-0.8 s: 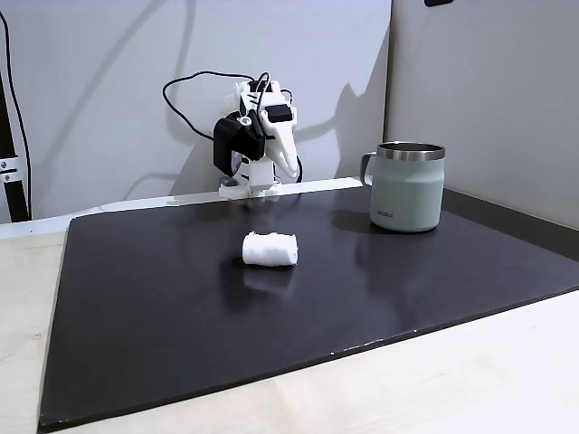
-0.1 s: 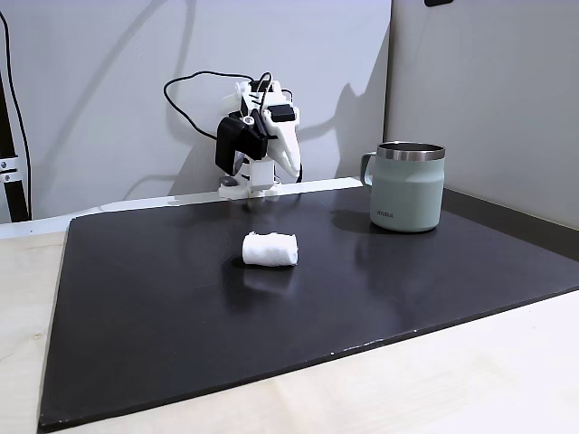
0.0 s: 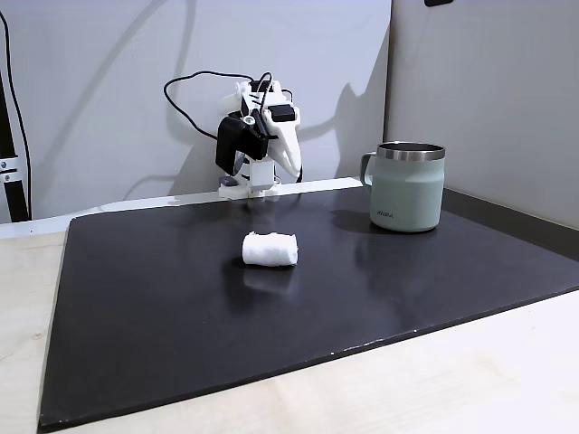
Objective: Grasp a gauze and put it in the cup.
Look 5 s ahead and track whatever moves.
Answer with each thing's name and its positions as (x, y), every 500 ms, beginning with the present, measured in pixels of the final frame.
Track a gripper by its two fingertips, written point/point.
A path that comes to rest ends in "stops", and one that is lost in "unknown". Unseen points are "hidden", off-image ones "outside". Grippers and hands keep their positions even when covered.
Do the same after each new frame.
white gauze roll: (270, 250) (270, 250) (270, 250) (270, 250) (270, 250) (270, 250) (270, 250) (271, 242) (276, 203) (305, 152) (364, 112)
white robot gripper: (299, 175)/(295, 176) (296, 165)/(292, 165) (289, 143)/(285, 143) (282, 155)/(279, 154) (277, 170)/(275, 167) (262, 220)/(268, 207) (266, 257)/(269, 237) (275, 259)/(273, 244) (281, 217)/(278, 209) (313, 165)/(304, 160) (380, 122)/(360, 122)

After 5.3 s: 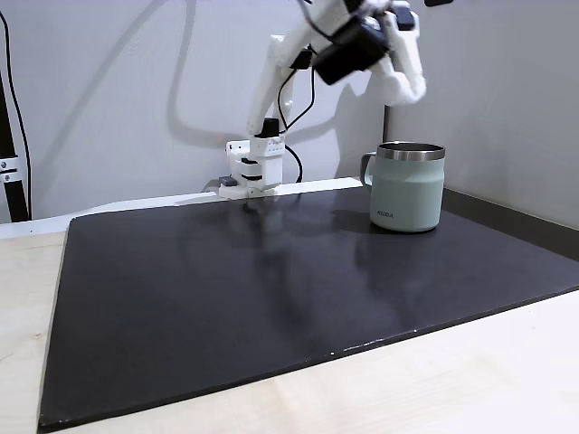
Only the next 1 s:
white gauze roll: (399, 89) (404, 116) hidden
white robot gripper: (420, 96)/(393, 99) (420, 126)/(399, 128) (447, 123)/(404, 135)

